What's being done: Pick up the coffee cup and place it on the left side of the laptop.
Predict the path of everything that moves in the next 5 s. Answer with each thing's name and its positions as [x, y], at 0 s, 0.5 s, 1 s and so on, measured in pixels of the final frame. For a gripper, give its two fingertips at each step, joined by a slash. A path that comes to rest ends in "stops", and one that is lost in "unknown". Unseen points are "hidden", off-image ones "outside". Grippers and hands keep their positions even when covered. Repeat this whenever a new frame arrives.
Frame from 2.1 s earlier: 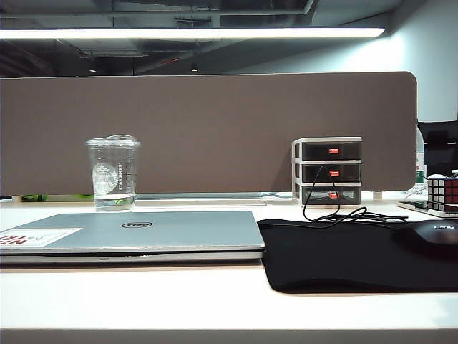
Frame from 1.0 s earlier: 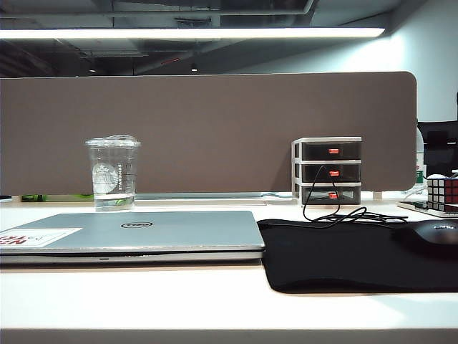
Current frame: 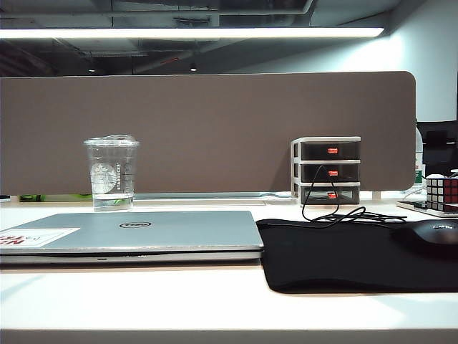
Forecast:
clear plastic Starbucks cup: [112, 173] [111, 173] [111, 173] [111, 173] [111, 173] [111, 173] [111, 173] [111, 173] [109, 173] [106, 172] [103, 171]
robot's left gripper: outside outside outside/[36, 42] outside/[35, 103] [23, 137]/[56, 132] [42, 157]/[73, 152] [80, 168]/[112, 166] [94, 177]/[126, 175] [104, 177]/[137, 176] [103, 173]/[135, 172] [101, 170]/[130, 170]

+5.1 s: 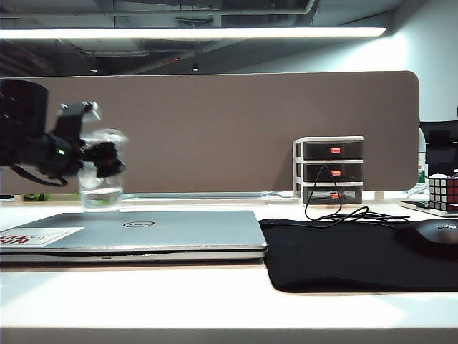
clear plastic Starbucks cup: [102, 171] [47, 161] [1, 167] [0, 181] [0, 182] [0, 182] [0, 182] [0, 182] [0, 182] [6, 183] [15, 183]
robot's left gripper: [96, 167]/[125, 167] [23, 151]/[58, 151] outside/[20, 160] outside/[4, 175] outside outside/[1, 176] outside outside outside outside outside

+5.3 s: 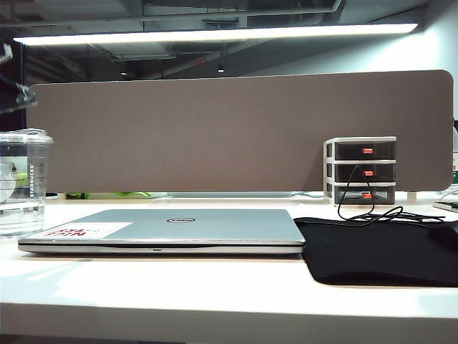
clear plastic Starbucks cup: [21, 183] [8, 183] [1, 182] stops
robot's left gripper: [25, 96]/[28, 94] [8, 83]/[11, 82] outside outside outside outside outside outside outside stops

